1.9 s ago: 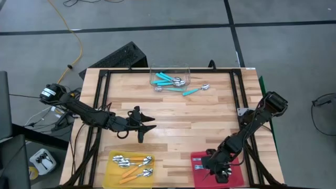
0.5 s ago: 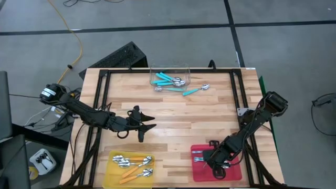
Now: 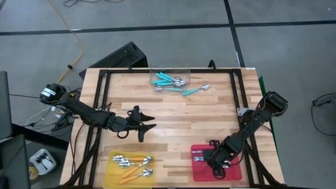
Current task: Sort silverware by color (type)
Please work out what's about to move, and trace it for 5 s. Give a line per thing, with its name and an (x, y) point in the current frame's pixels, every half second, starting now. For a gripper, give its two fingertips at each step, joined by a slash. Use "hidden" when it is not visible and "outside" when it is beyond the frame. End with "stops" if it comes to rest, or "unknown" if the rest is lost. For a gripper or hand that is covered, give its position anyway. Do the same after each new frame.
spoon with turquoise handle: (196, 90) (196, 90) (196, 90) (196, 90) (196, 90) (196, 90) (196, 90) (197, 91) (198, 93) (199, 94) (199, 96)
clear plastic container: (170, 78) (170, 78) (170, 78) (170, 78) (170, 78) (170, 78) (170, 78) (170, 79) (171, 80) (169, 83) (168, 87)
robot's right gripper: (211, 163)/(211, 162) (210, 165)/(210, 161) (211, 168)/(210, 164) (208, 141)/(207, 137) (205, 99)/(205, 95) (203, 87)/(203, 82) (199, 94)/(199, 87) (195, 96)/(195, 89) (196, 101)/(196, 95) (196, 106)/(195, 100) (194, 100)/(194, 95)

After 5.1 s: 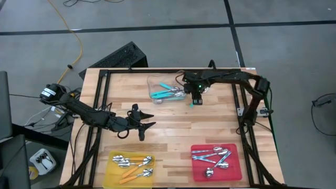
spoon with turquoise handle: (200, 96) (200, 97) (202, 100) (205, 102) (207, 105) (204, 110) (190, 107) (177, 95) (175, 88) stops
robot's right gripper: (194, 99)/(194, 93) (198, 104)/(196, 98) (199, 108)/(197, 103) (199, 109)/(198, 105) (198, 109)/(198, 107) (196, 112)/(196, 109) (178, 108)/(179, 105) (162, 92)/(163, 89) (168, 82)/(169, 80) (173, 84)/(175, 81) (168, 80)/(173, 73)

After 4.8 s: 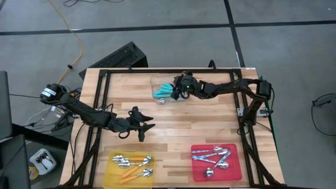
spoon with turquoise handle: (175, 89) (175, 89) (175, 89) (176, 85) (177, 80) stops
clear plastic container: (172, 88) (172, 88) (172, 88) (173, 83) (174, 78) stops
robot's left gripper: (153, 119)/(155, 124) (153, 119)/(155, 124) (153, 119)/(155, 125) (153, 118)/(155, 124) (153, 118)/(155, 123) (153, 119)/(155, 124) (153, 119)/(155, 124) (153, 118)/(155, 123) (152, 123)/(154, 128) (153, 122)/(155, 127) (138, 106)/(138, 112)
robot's right gripper: (170, 84)/(174, 78) (169, 90)/(171, 86) (167, 107)/(167, 107) (168, 95)/(168, 95) (170, 89)/(170, 88) (164, 93)/(164, 92) (171, 95)/(172, 94) (203, 96)/(203, 95) (221, 94)/(221, 93) (225, 98)/(225, 97) (232, 98)/(232, 97)

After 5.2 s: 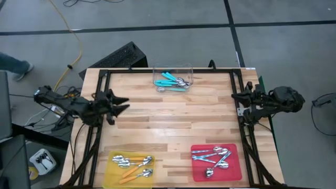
robot's left gripper: (129, 100)/(130, 105) (123, 99)/(124, 104) (129, 107)/(129, 111) stops
robot's right gripper: (231, 97)/(231, 96) (227, 99)/(227, 99) (216, 105)/(216, 104) (211, 106)/(211, 105) stops

